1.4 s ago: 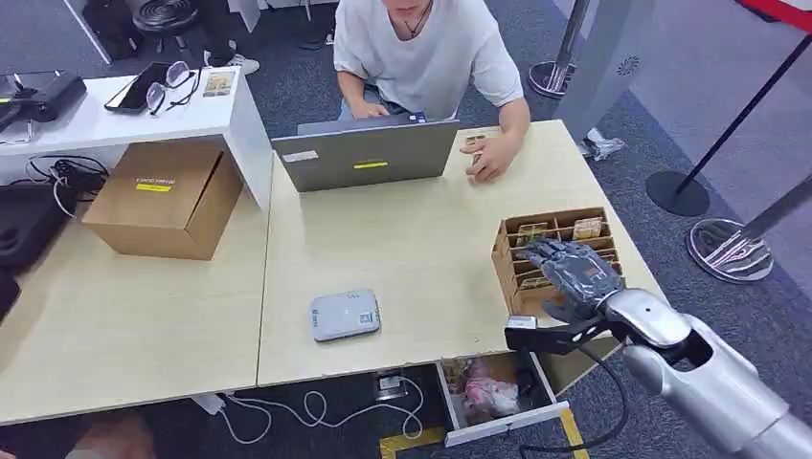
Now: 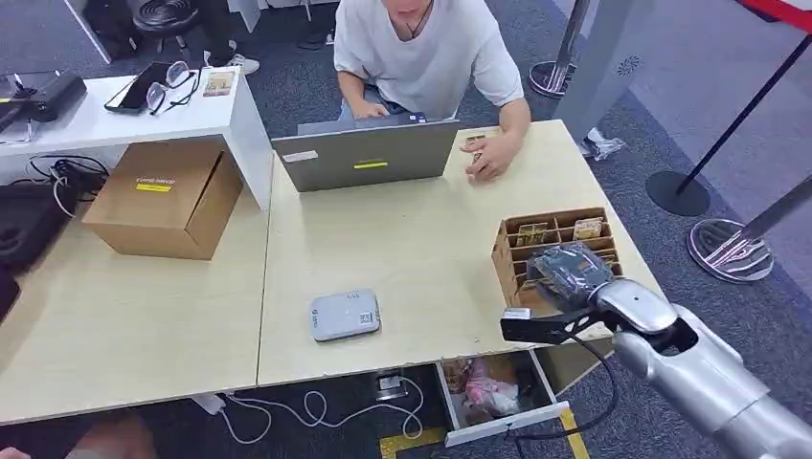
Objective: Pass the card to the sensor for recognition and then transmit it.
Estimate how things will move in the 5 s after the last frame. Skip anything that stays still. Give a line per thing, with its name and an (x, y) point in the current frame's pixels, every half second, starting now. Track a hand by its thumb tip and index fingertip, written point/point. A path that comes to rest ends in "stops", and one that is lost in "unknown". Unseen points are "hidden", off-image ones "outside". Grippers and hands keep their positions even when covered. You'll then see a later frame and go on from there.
small tan card: (535, 282) (535, 282) (536, 279) (543, 254) (540, 211) (499, 174) (438, 145) (402, 123) hidden hidden (449, 63)
tan printed card stack: (480, 155) (480, 155) (480, 155) (480, 154) (488, 150) (502, 122) (464, 89) (414, 96) hidden hidden (449, 63)
five-fingered robot hand: (539, 288)/(528, 271) (539, 284)/(531, 272) (540, 279)/(535, 271) (549, 255)/(544, 247) (547, 215)/(543, 205) (510, 177)/(505, 169) (450, 150)/(449, 139) (416, 128)/(410, 118) (419, 127)/(411, 114) (420, 134)/(407, 101) (420, 148)/(397, 79)
human hand on the left: (379, 112)/(386, 117) (381, 104)/(382, 111) (383, 101)/(378, 111) (384, 108)/(375, 120) (383, 101)/(373, 114) (383, 98)/(377, 109) (384, 99)/(377, 110) (382, 99)/(372, 109) (379, 100)/(368, 112) stops
human hand on the right: (462, 150)/(466, 170) (463, 147)/(467, 169) (465, 144)/(469, 169) (469, 143)/(472, 168) (493, 139)/(473, 156) (529, 101)/(473, 108) (494, 65)/(439, 72) (435, 84)/(392, 84) (430, 94)/(394, 94) (434, 87)/(411, 89) (447, 60)/(440, 66)

